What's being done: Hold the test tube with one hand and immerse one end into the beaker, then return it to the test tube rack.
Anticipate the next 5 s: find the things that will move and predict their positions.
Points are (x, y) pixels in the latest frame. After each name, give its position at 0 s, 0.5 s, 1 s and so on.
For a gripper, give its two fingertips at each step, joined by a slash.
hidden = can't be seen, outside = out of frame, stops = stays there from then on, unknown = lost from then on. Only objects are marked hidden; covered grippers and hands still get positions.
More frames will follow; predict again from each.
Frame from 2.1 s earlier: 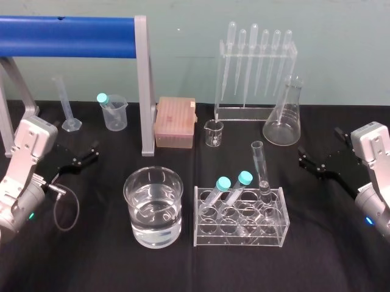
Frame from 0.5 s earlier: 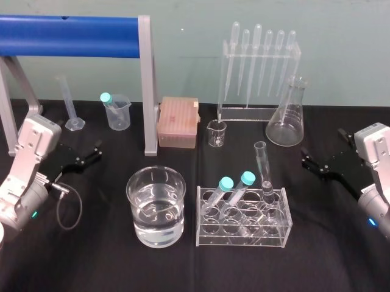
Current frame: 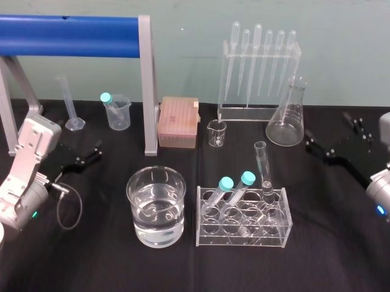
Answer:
glass test tube: (267, 186) (267, 186) (267, 186) (265, 186) (264, 186) (264, 186) (264, 186) (264, 186) (264, 186) (265, 184) (267, 177)
robot's right gripper: (302, 129)/(337, 114) (277, 107)/(307, 84) (254, 137)/(276, 109) (247, 157)/(267, 130) (242, 162)/(261, 136) (240, 162)/(260, 137) (238, 163)/(258, 138) (238, 163)/(258, 138) (242, 157)/(254, 142) (247, 153)/(252, 147) (248, 150)/(253, 144)

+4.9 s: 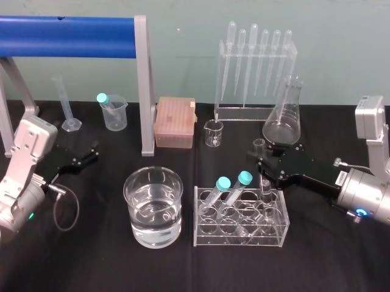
glass test tube: (265, 184) (276, 147) (277, 112) (268, 112) (266, 112) (267, 112) (267, 112) (257, 106) (190, 110) (154, 144) (147, 161)
robot's right gripper: (247, 153)/(252, 147) (263, 118)/(268, 112) (271, 74)/(276, 69) (259, 78)/(264, 73) (260, 78)/(265, 73) (260, 78)/(265, 73) (260, 78)/(265, 73) (249, 71)/(254, 65) (177, 77)/(180, 69) (135, 114)/(136, 105) (127, 133)/(128, 125)

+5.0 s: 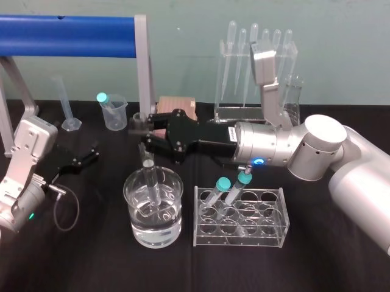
glass test tube: (147, 161) (150, 171) (151, 175) stops
robot's right gripper: (127, 133)/(128, 125) (128, 149)/(129, 142) (130, 157)/(131, 150) stops

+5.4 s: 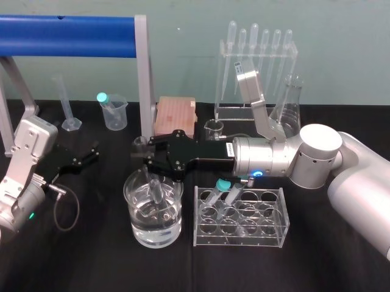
glass test tube: (151, 175) (151, 175) (151, 175) (151, 175) (151, 174) (150, 160) (168, 113) (238, 91) (283, 110) (287, 142) (277, 156)
robot's right gripper: (130, 156)/(131, 149) (130, 156)/(131, 149) (130, 156)/(131, 149) (130, 156)/(131, 149) (130, 156)/(131, 149) (127, 146)/(128, 138) (148, 67)/(149, 57) (224, 39)/(228, 30) (289, 63)/(294, 56) (275, 111)/(280, 105) (263, 121)/(268, 115)

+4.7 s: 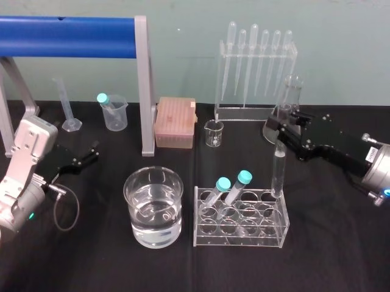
glass test tube: (281, 151) (275, 159) (269, 166) (263, 174) (262, 177) (261, 177) (262, 181) (263, 185) stops
robot's right gripper: (268, 117)/(273, 111) (260, 123)/(265, 117) (251, 133)/(255, 127) (246, 142)/(250, 136) (245, 146)/(249, 141) (244, 146)/(249, 140) (239, 150)/(252, 134) (237, 154)/(255, 131) (256, 96)/(279, 69) (304, 113)/(336, 102) (296, 145)/(326, 138)

